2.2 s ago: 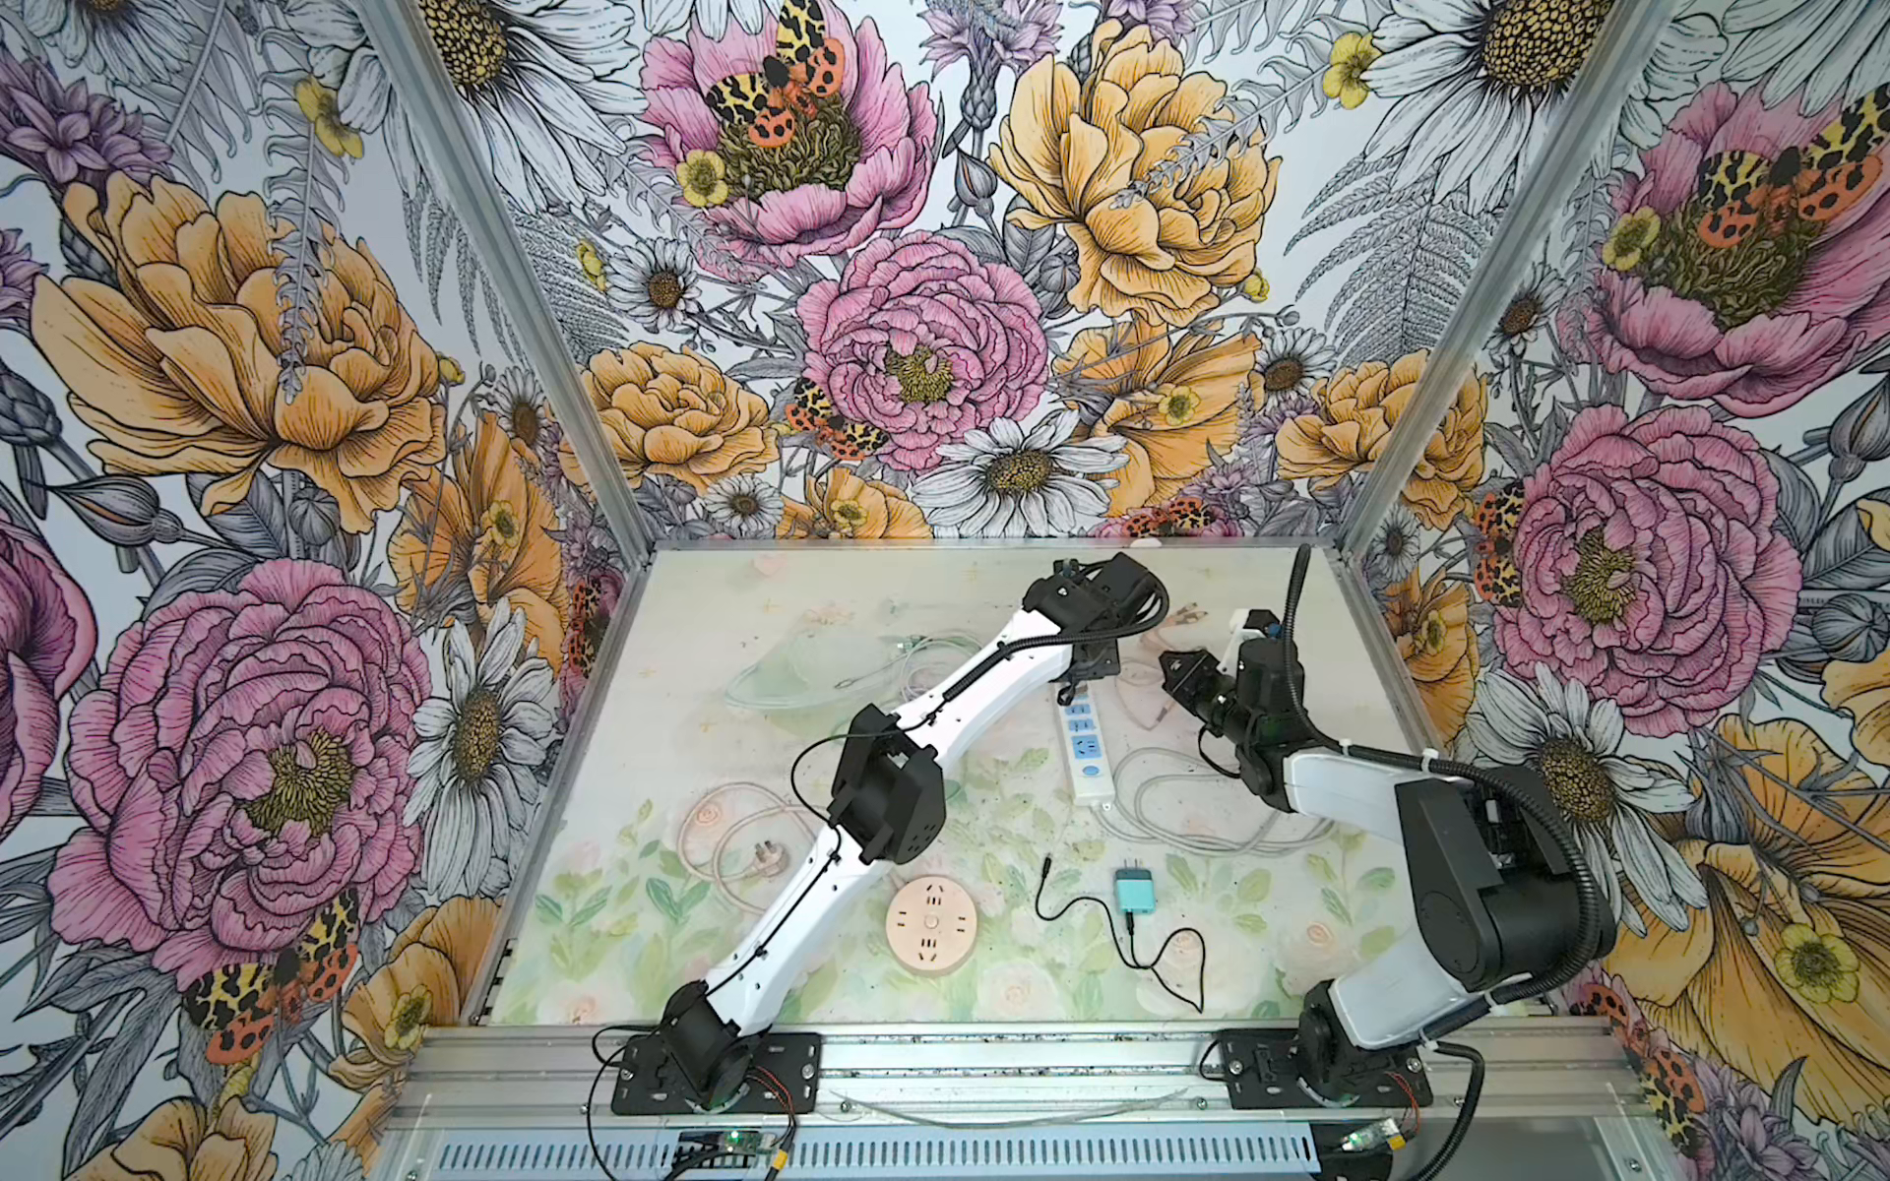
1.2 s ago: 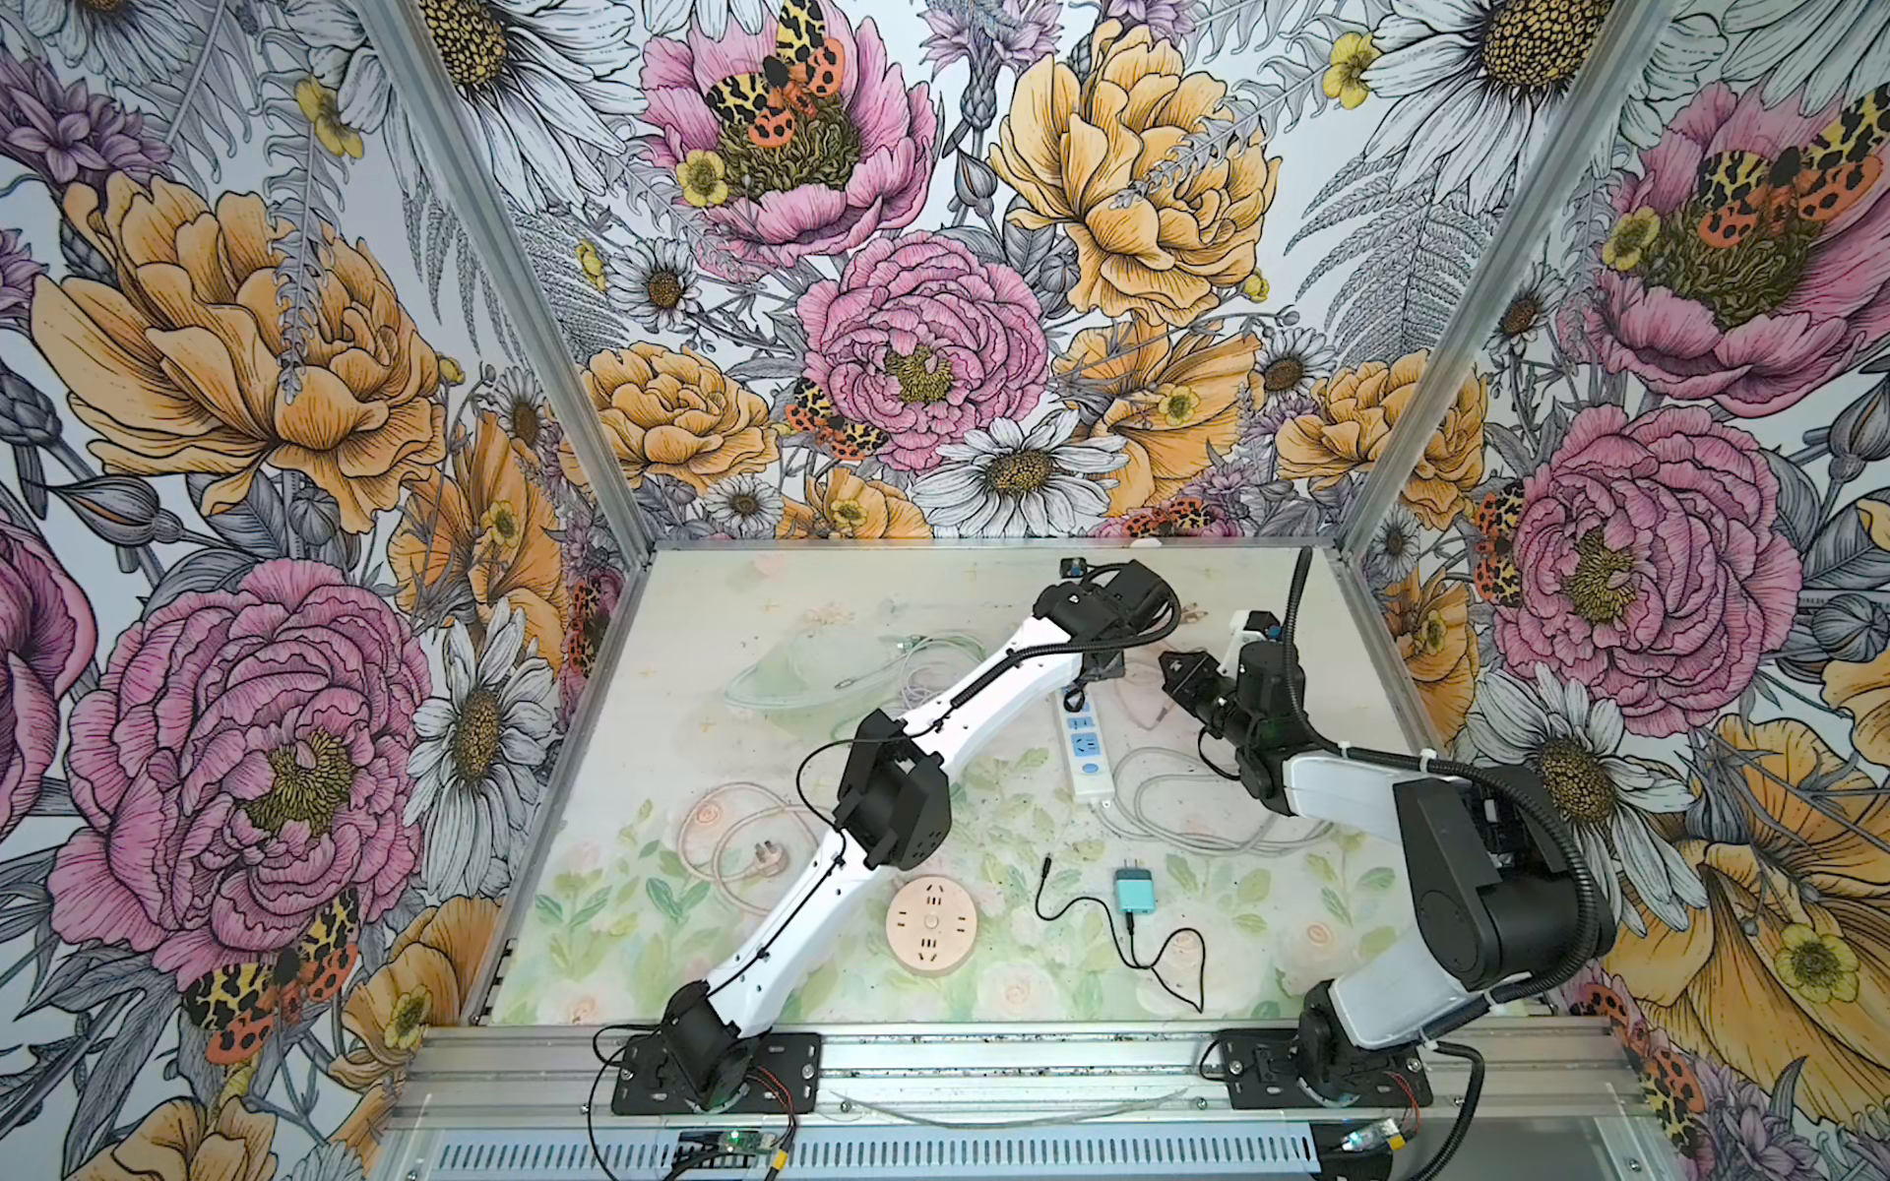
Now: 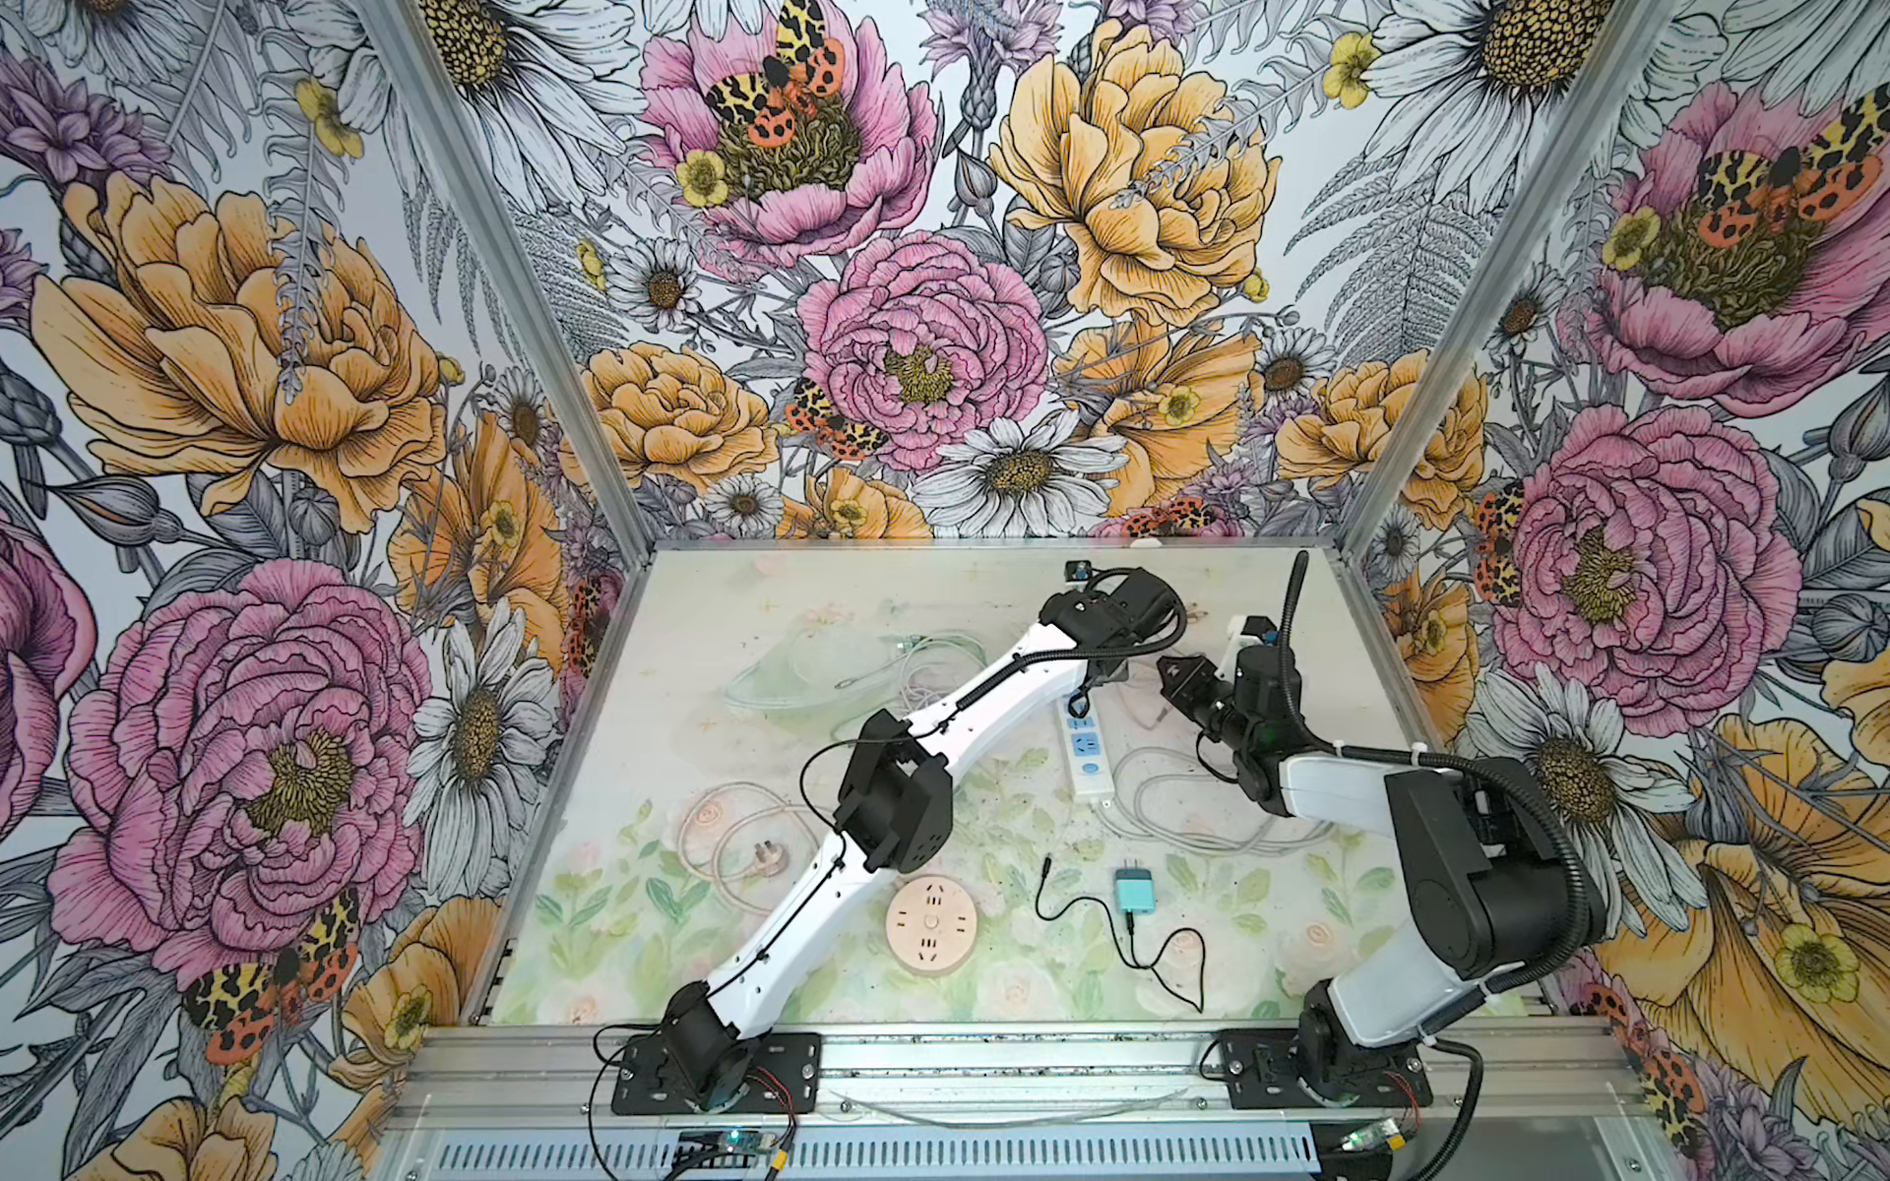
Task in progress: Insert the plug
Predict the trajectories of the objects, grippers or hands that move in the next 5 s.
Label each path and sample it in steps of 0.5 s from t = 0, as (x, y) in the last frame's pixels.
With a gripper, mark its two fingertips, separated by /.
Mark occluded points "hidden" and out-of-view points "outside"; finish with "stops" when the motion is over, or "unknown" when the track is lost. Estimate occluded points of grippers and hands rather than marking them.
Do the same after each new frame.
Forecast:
left gripper: (1075, 682)/(1099, 676) (1075, 682)/(1099, 676) (1075, 685)/(1099, 679) (1070, 686)/(1094, 681) (1064, 687)/(1090, 683) (1057, 688)/(1078, 681) (1041, 688)/(1034, 660) (1049, 674)/(1048, 652) (1055, 670)/(1060, 650) (1061, 670)/(1068, 652) (1068, 664)/(1075, 653)

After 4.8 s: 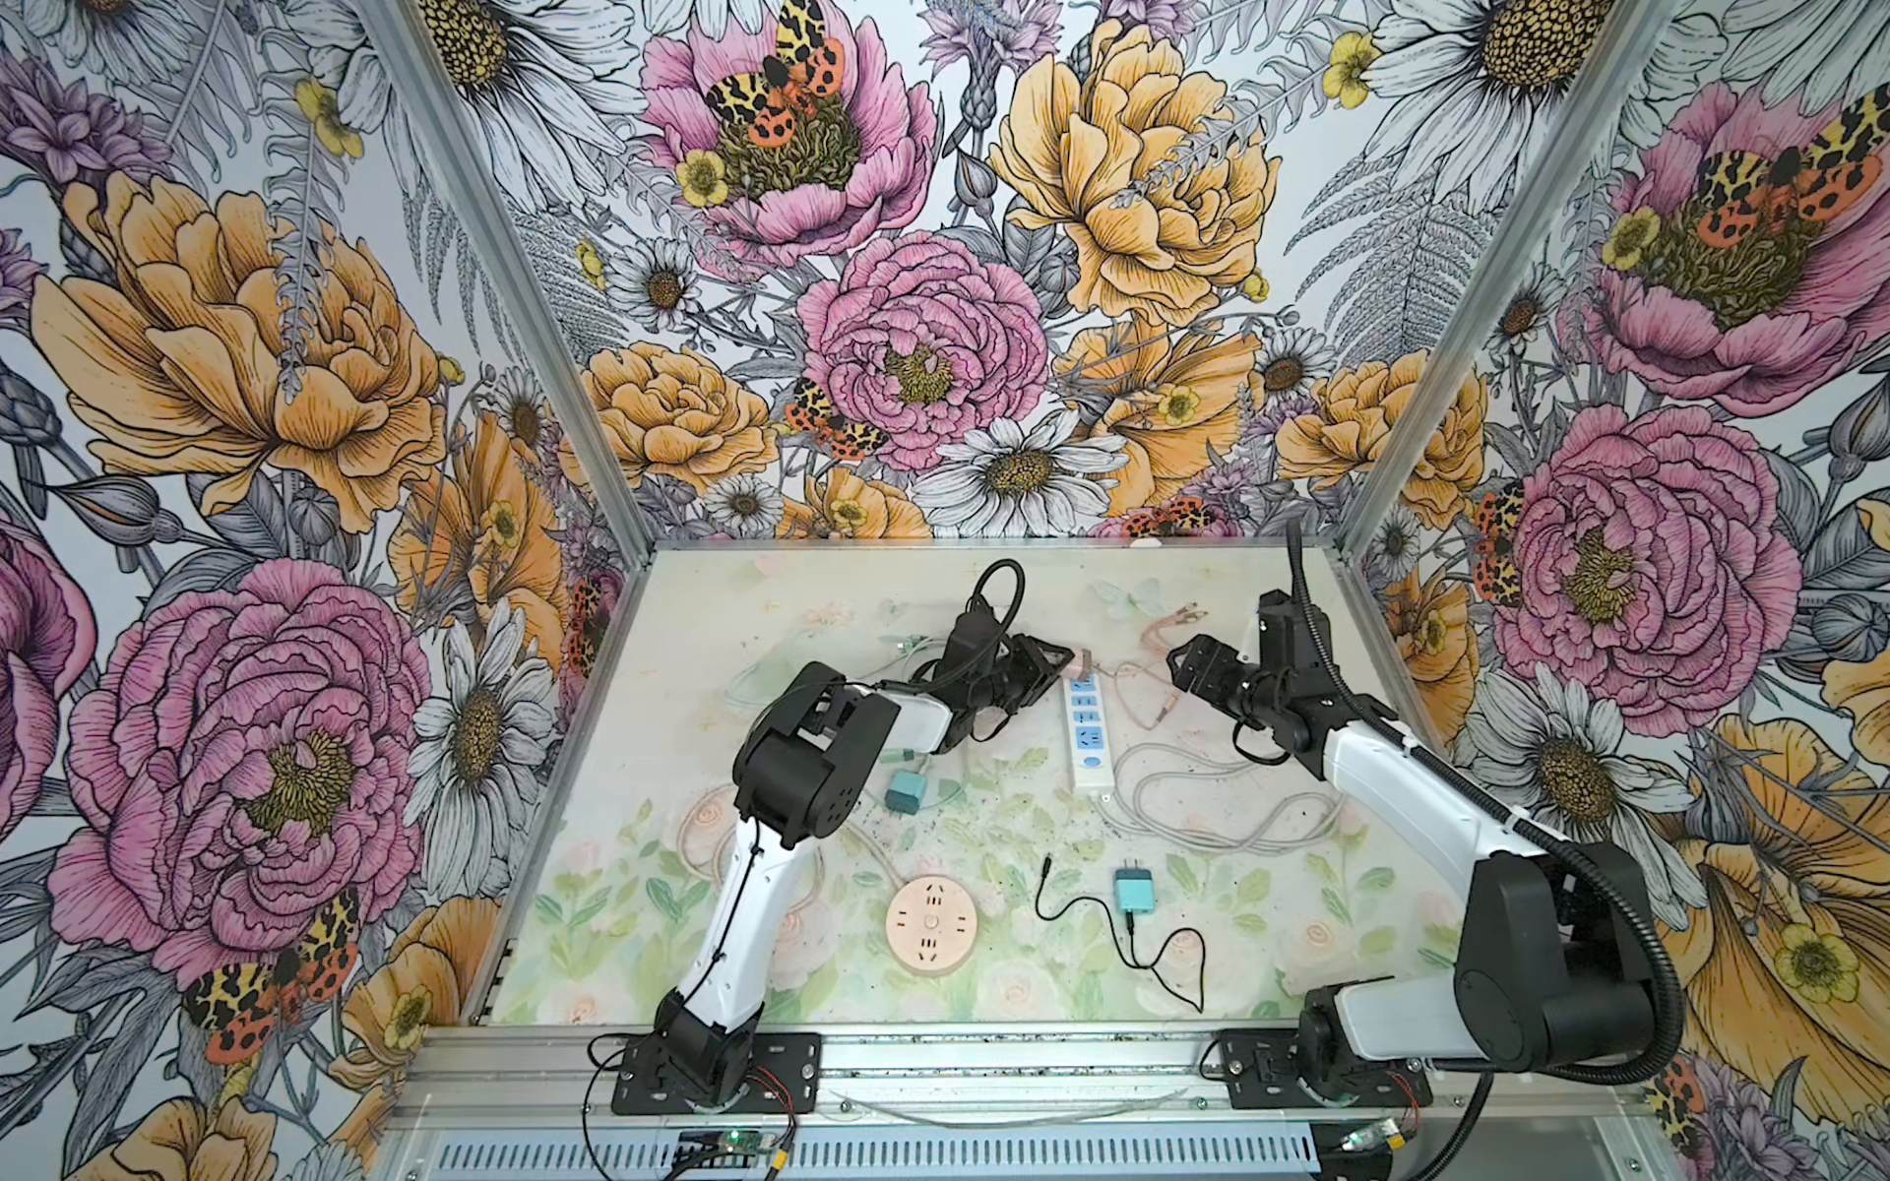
pink plug: (1072, 661) (1080, 658) (1088, 644) (1097, 641) (1103, 636) (1108, 627) (1114, 621) stops
left gripper: (1063, 667)/(1072, 653) (1074, 658)/(1079, 648) (1080, 644)/(1083, 632) (1088, 641)/(1091, 629) (1097, 641)/(1100, 629) (1103, 631)/(1105, 621) (1108, 624)/(1111, 614) (1116, 624)/(1119, 613) (1127, 629)/(1128, 616) stops
right gripper: (1167, 655)/(1172, 682) (1158, 652)/(1163, 676) (1126, 638)/(1129, 654) (1119, 640)/(1122, 650) (1115, 641)/(1115, 652) (1119, 631)/(1119, 641) (1127, 622)/(1127, 633) stops

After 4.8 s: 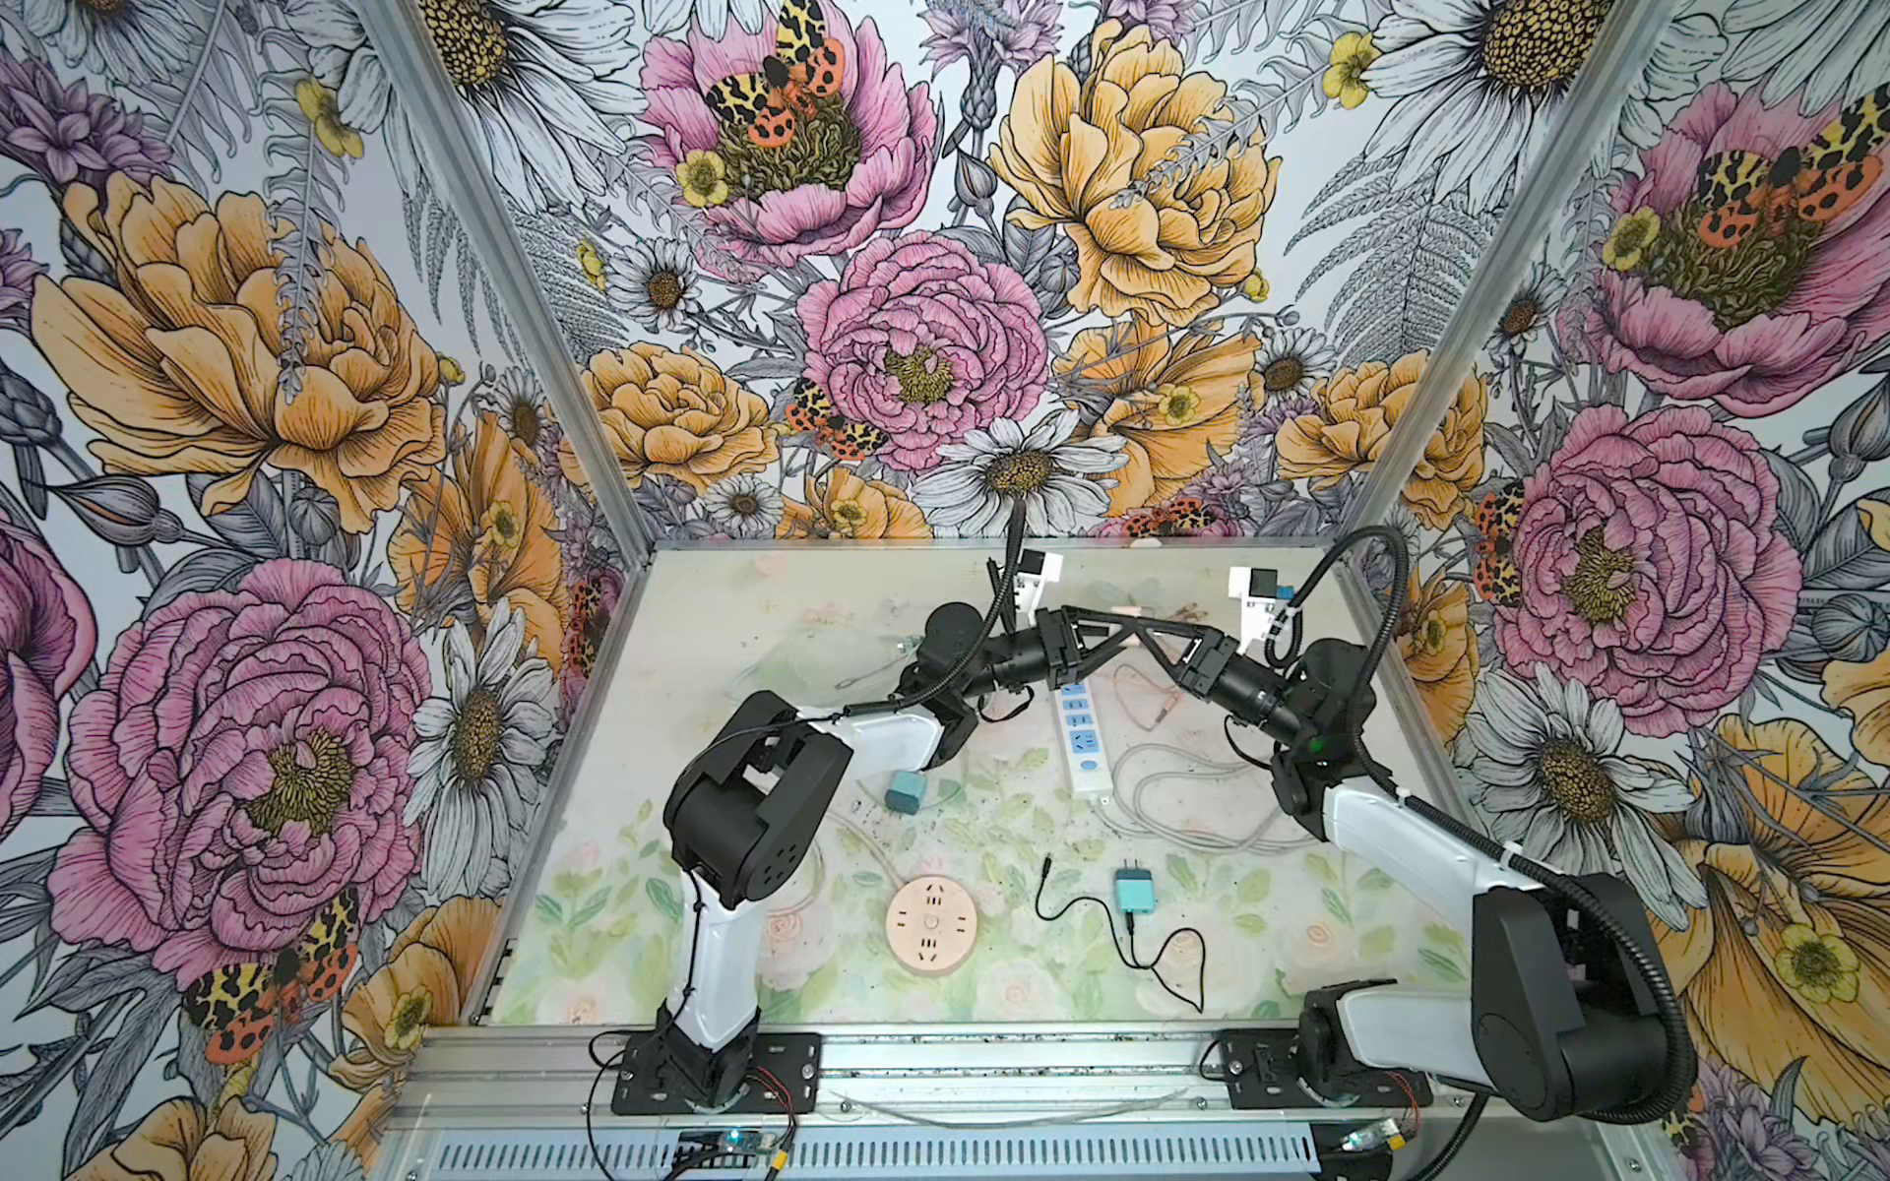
pink plug: (1128, 620) (1129, 621) (1131, 623) (1134, 623) (1129, 625) (1124, 627) (1121, 631) (1107, 636) (1093, 641) (1093, 617) (1083, 596)
left gripper: (1134, 632)/(1134, 617) (1131, 644)/(1133, 628) (1129, 656)/(1131, 639) (1128, 659)/(1131, 641) (1128, 661)/(1133, 645) (1128, 658)/(1134, 643) (1126, 653)/(1132, 638) (1113, 651)/(1118, 638) (1099, 650)/(1101, 638) (1094, 624)/(1097, 612) (1082, 600)/(1085, 588)
right gripper: (1131, 617)/(1134, 632) (1135, 617)/(1137, 630) (1139, 617)/(1139, 629) (1144, 614)/(1144, 628) (1141, 618)/(1141, 629) (1135, 621)/(1136, 634) (1131, 623)/(1132, 641) (1130, 632)/(1131, 653) (1128, 644)/(1131, 664) (1128, 703)/(1133, 717) (1117, 692)/(1123, 705)

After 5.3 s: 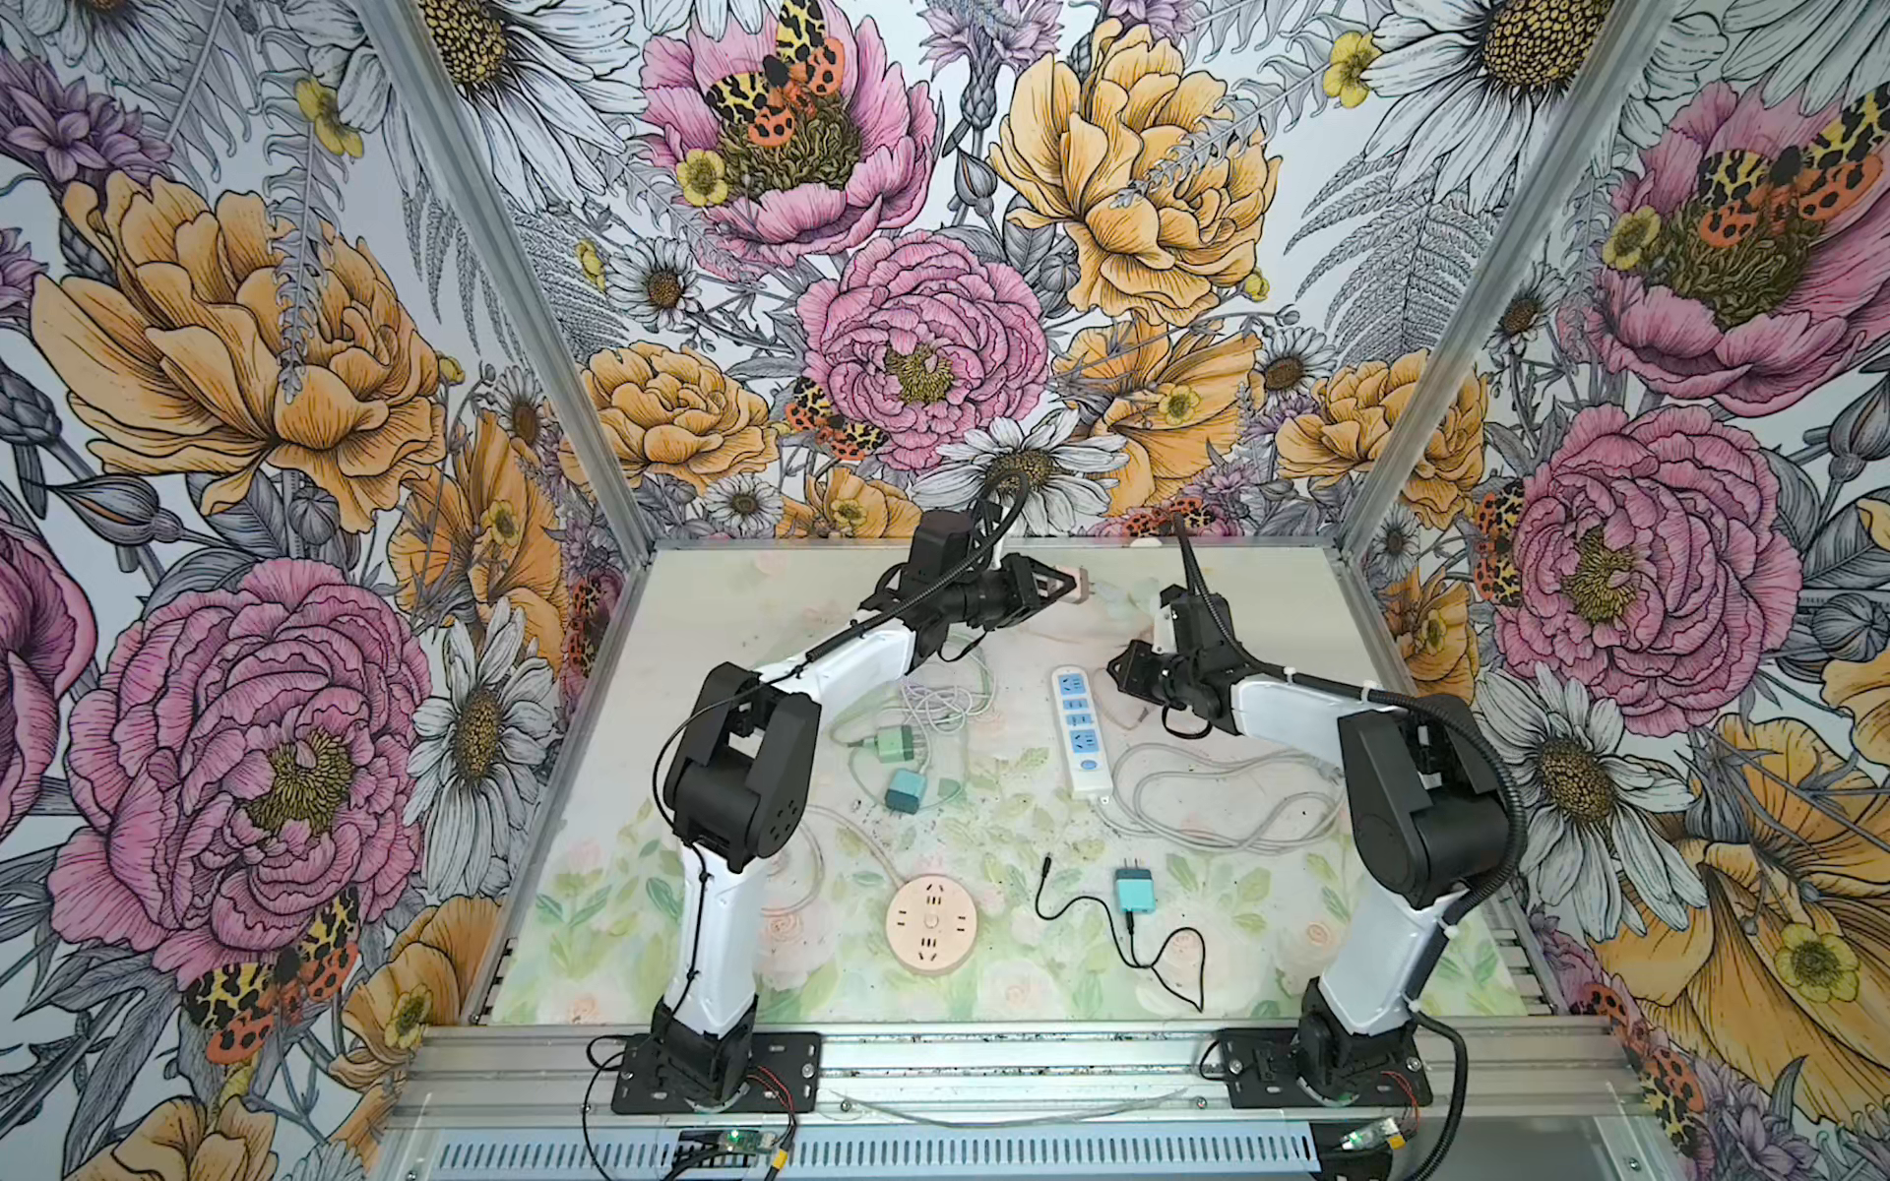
pink plug: (1075, 585) (1069, 582) (1060, 588) (1057, 609) (1049, 640) (1038, 665) (1030, 675) (1036, 679) (1042, 682) (1034, 704) (1032, 706)
white and blue power strip: (1081, 732) (1081, 732) (1081, 735) (1076, 744) (1072, 750) (1067, 754) (1056, 763) stops
left gripper: (1072, 588)/(1075, 576) (1066, 585)/(1066, 573) (1057, 590)/(1060, 582) (1055, 612)/(1058, 603) (1052, 643)/(1052, 634) (1039, 665)/(1040, 653) (1030, 675)/(1033, 663) (1036, 682)/(1039, 667) (1042, 682)/(1042, 670) (1031, 710)/(1043, 701) (1024, 710)/(1044, 703)
right gripper: (1107, 661)/(1113, 676) (1063, 638)/(1069, 653) (1051, 653)/(1060, 667) (1073, 677)/(1081, 694) (1094, 701)/(1103, 719) (1103, 763)/(1111, 781) (1098, 773)/(1107, 793) (1096, 743)/(1107, 761) (1079, 675)/(1088, 687) (1067, 643)/(1076, 654) (1076, 651)/(1085, 663)

